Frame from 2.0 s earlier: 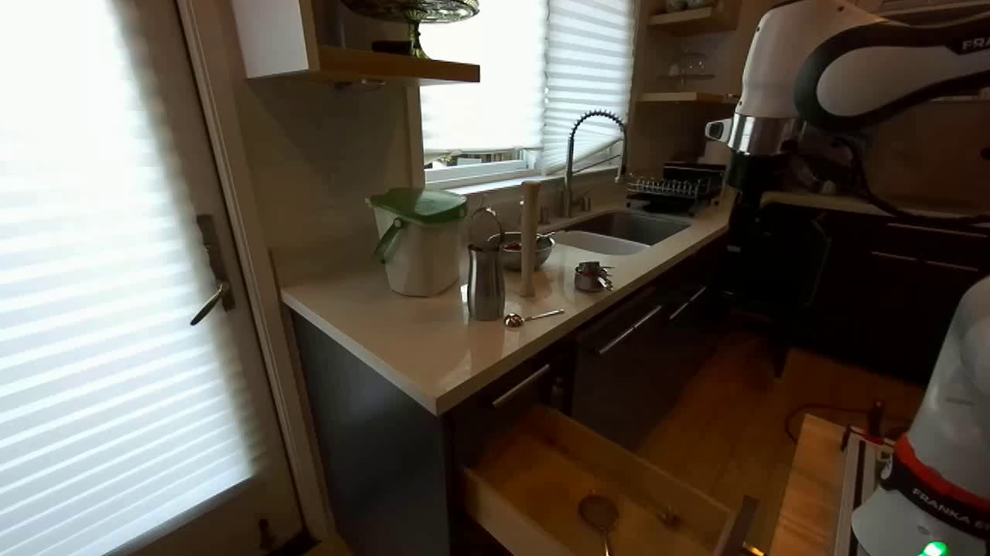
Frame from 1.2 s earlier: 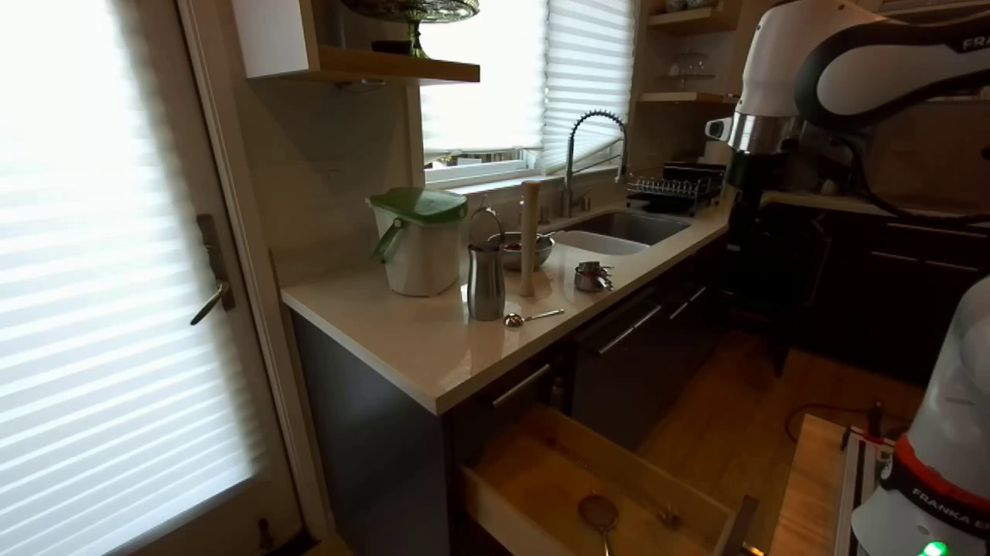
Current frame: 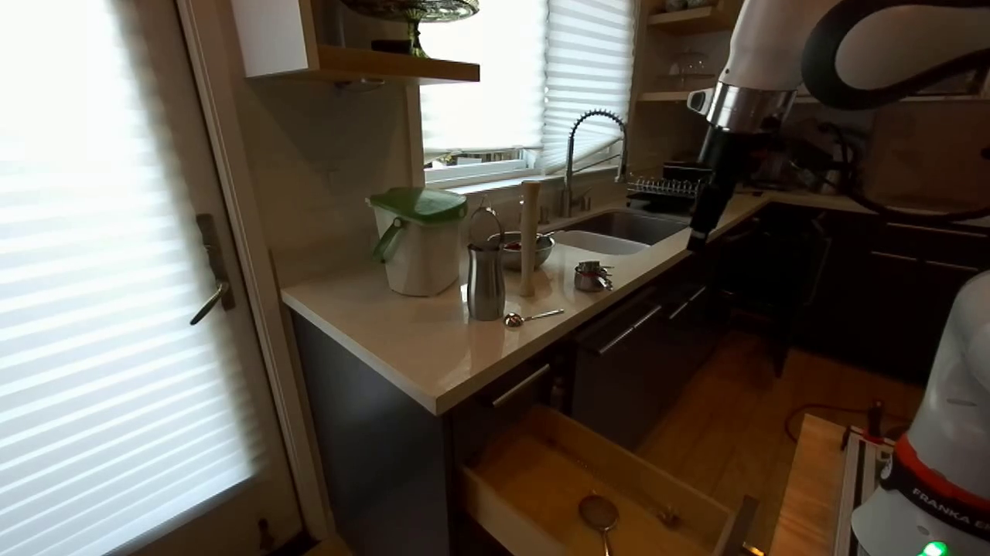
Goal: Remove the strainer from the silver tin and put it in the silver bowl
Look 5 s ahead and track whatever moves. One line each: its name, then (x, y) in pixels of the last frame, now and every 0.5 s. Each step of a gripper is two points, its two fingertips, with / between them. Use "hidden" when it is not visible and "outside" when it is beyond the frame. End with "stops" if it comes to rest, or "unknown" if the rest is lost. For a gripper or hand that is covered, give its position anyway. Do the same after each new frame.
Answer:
gripper: (706, 228)/(693, 251) (688, 228)/(671, 255) (689, 227)/(668, 248) (616, 222)/(589, 228) (581, 207)/(553, 212) (562, 206)/(533, 211) (529, 181)/(500, 191) (524, 180)/(496, 190) (521, 182)/(493, 192) (510, 193)/(480, 198) (502, 193)/(473, 196)

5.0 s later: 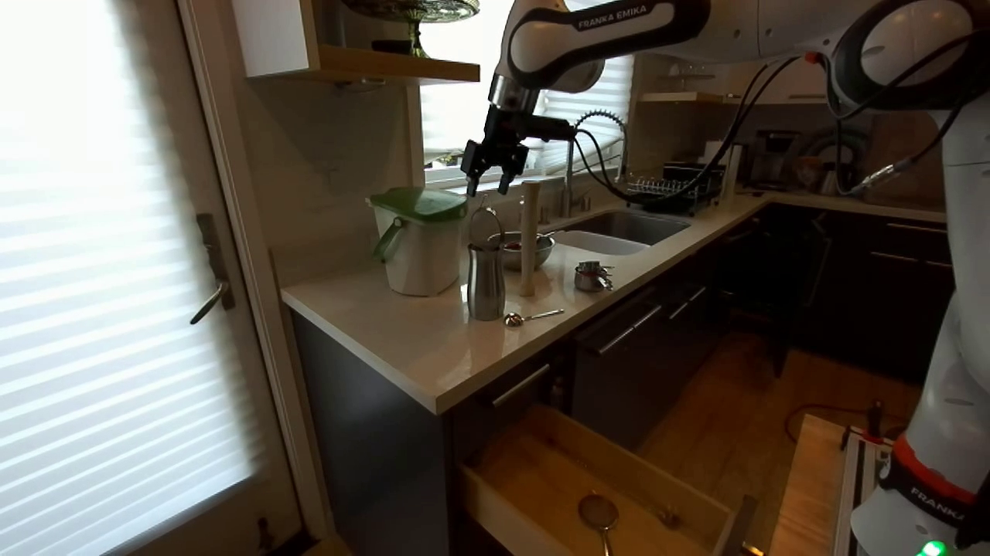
small metal mesh strainer: (486, 249) (486, 249) (485, 249) (483, 248) (483, 245) (489, 231) (488, 213) (487, 194) (483, 172) (473, 139) (474, 114)
gripper: (502, 193)/(473, 196) (488, 198)/(477, 199) (485, 199)/(479, 199) (483, 199)/(482, 199) (482, 194)/(481, 194) (488, 179)/(486, 179) (493, 162)/(492, 162) (490, 144)/(489, 143) (488, 121)/(487, 121) (489, 87)/(487, 87) (477, 54)/(476, 54)

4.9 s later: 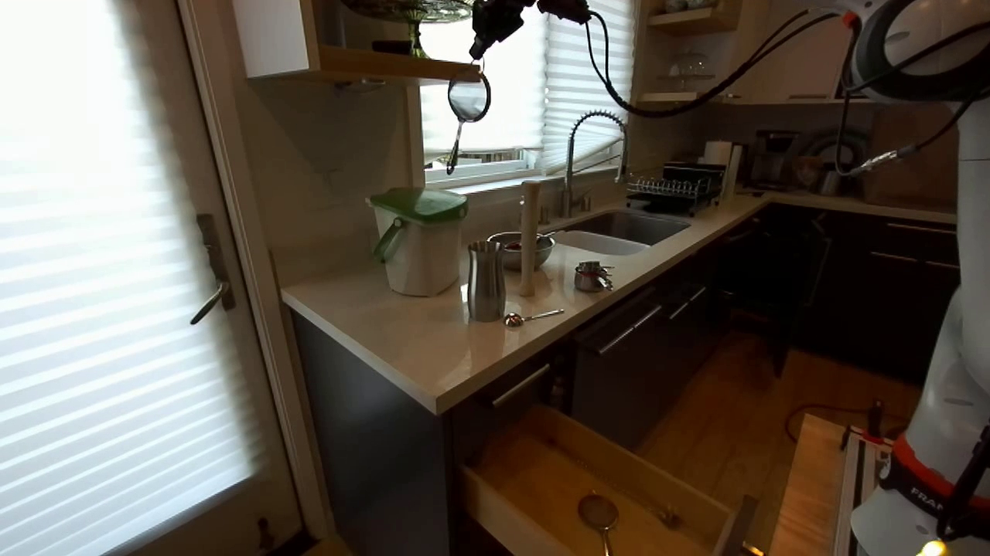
small metal mesh strainer: (466, 114) (496, 113) (529, 119) (550, 137) (554, 143) (544, 148) (549, 152) (556, 154) (560, 155) stops
gripper: (476, 57)/(475, 56) (504, 62)/(502, 62) (535, 74)/(534, 74) (557, 101)/(556, 102) (561, 105)/(560, 106) (549, 106)/(549, 107) (551, 123)/(550, 124) (561, 119)/(561, 120) (555, 127)/(555, 128) (571, 125)/(572, 127) (578, 146)/(579, 147)

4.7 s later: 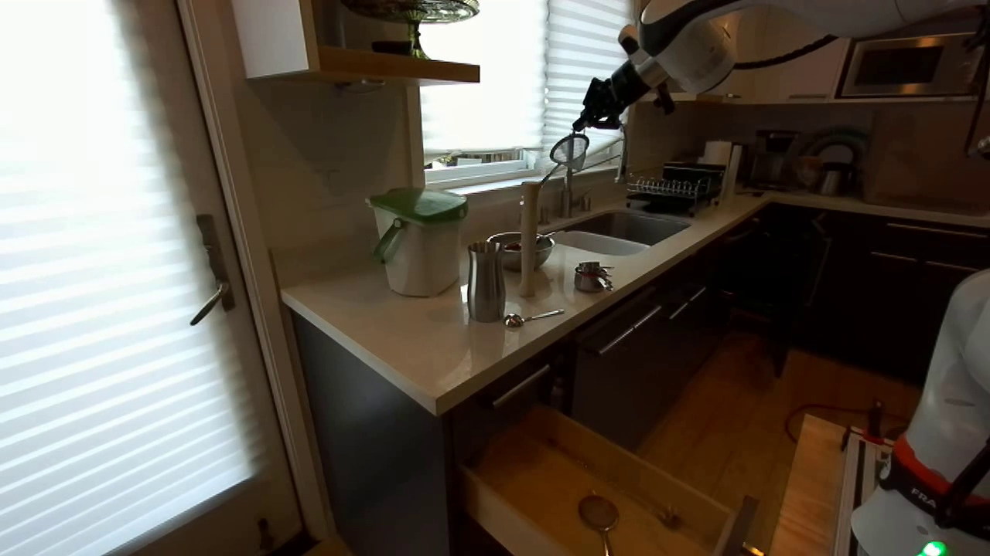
small metal mesh strainer: (565, 158) (556, 164) (547, 171) (538, 176) (540, 182) (541, 193) (532, 191) (526, 192) (522, 197) (518, 211) (512, 216)
gripper: (576, 129)/(576, 130) (579, 154)/(580, 155) (577, 156)/(578, 157) (552, 156)/(553, 157) (553, 167)/(553, 169) (551, 189)/(551, 190) (548, 190)/(549, 191) (536, 165)/(536, 166) (533, 186)/(533, 187) (526, 197)/(526, 198) (519, 198)/(519, 199)

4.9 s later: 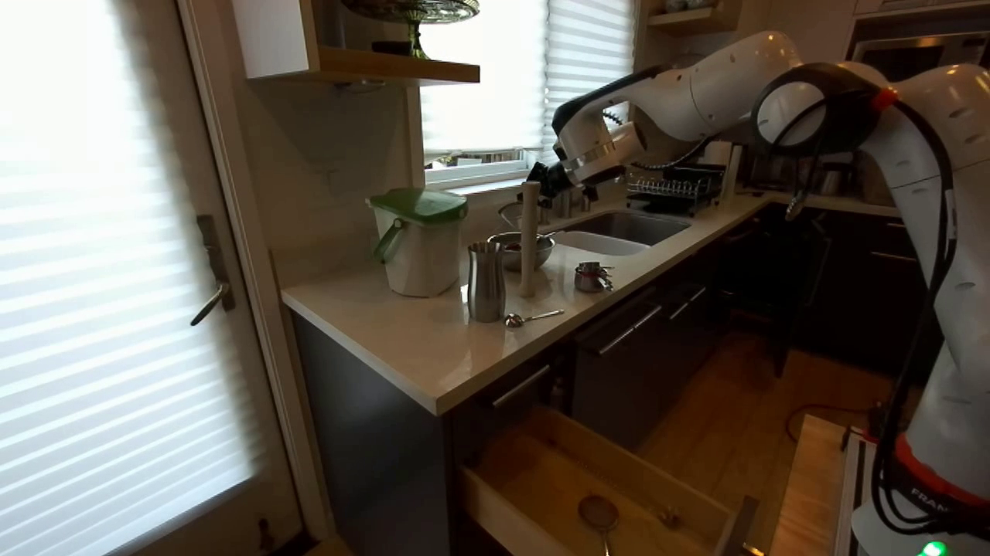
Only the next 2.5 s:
gripper: (520, 198)/(520, 199) (519, 206)/(519, 207) (522, 211)/(522, 212) (521, 202)/(524, 218) (520, 184)/(524, 213) (543, 160)/(551, 189)

